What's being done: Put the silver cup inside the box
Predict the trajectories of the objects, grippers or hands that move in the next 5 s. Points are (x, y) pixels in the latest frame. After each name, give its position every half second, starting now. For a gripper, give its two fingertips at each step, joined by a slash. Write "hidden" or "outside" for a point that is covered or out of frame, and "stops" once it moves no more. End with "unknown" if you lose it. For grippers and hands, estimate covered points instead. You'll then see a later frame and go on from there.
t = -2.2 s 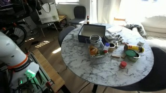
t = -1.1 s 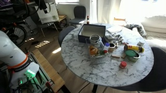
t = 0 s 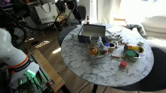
gripper: (81, 23)/(77, 19) (87, 28)/(84, 24) (87, 28)/(84, 23) (89, 32)/(86, 27) (93, 36)/(90, 31) (95, 38)/(93, 36) (96, 39)/(94, 36) (96, 37)/(94, 34) stops

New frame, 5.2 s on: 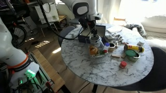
silver cup: (95, 41) (95, 41) (95, 41) (95, 38) (92, 34) (88, 25) (84, 24) (82, 23) (83, 23) (87, 24) (91, 27)
gripper: (95, 37)/(92, 34) (94, 37)/(92, 35) (93, 36)/(93, 36) (93, 33)/(93, 32) (89, 28)/(89, 28) (83, 20)/(82, 21) (78, 19)/(77, 19) (77, 21)/(76, 21) (77, 21)/(77, 21) (81, 20)/(81, 20) (89, 25)/(88, 25)

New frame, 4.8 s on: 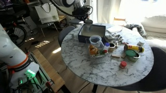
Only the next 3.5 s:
silver cup: (89, 25) (95, 30) (93, 31) (93, 32) stops
gripper: (85, 23)/(85, 23) (91, 28)/(91, 28) (91, 28)/(90, 29) (88, 29)/(88, 29) (89, 29)/(89, 29) (91, 27)/(87, 28) (87, 19)/(79, 20) (93, 15)/(84, 15)

